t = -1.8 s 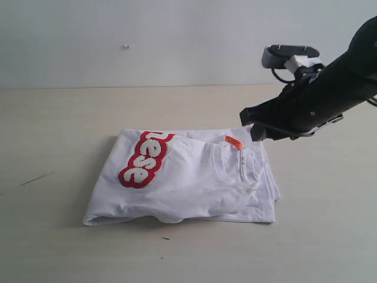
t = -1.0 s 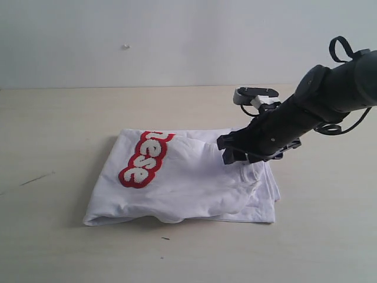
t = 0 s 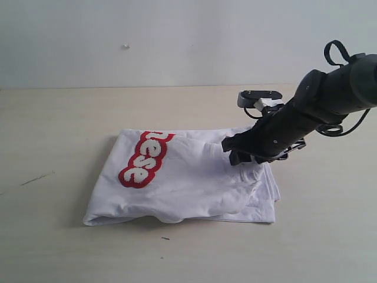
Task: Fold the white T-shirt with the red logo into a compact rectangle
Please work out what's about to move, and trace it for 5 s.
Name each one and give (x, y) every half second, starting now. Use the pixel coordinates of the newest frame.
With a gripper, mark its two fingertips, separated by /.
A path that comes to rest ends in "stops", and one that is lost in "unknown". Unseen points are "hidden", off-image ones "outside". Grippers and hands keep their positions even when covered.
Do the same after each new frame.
white T-shirt with red logo: (183, 176) (183, 175) (186, 170) (197, 153) (196, 162) (195, 167) stops
robot's right gripper: (230, 162)/(256, 160) (229, 163)/(238, 163) (220, 117)/(222, 116) (227, 86)/(230, 84) (218, 102)/(239, 93) (243, 144)/(265, 142) (240, 142)/(262, 142) (251, 157)/(274, 157) (236, 162)/(258, 164) (245, 139)/(267, 137) (236, 147)/(257, 147)

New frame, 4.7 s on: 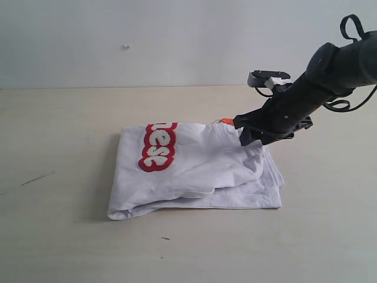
white T-shirt with red logo: (195, 167) (194, 167) (195, 166) (209, 165) (212, 166) (194, 167) (183, 168) (180, 167) stops
robot's right gripper: (242, 141)/(263, 140) (236, 148)/(256, 148) (252, 130)/(252, 130) (287, 129)/(288, 129) (280, 139)/(291, 136) (206, 171)/(206, 171) (201, 154)/(202, 154) (206, 136)/(207, 136) (204, 113)/(205, 113) (217, 60)/(217, 60) (284, 16)/(284, 16)

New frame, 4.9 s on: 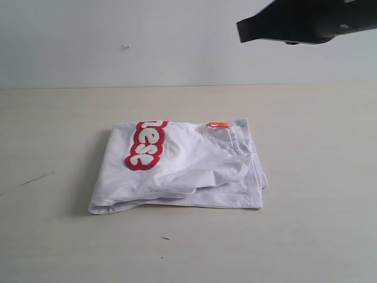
robot's right gripper: (266, 23)/(266, 23) outside outside outside outside outside outside outside outside outside outside

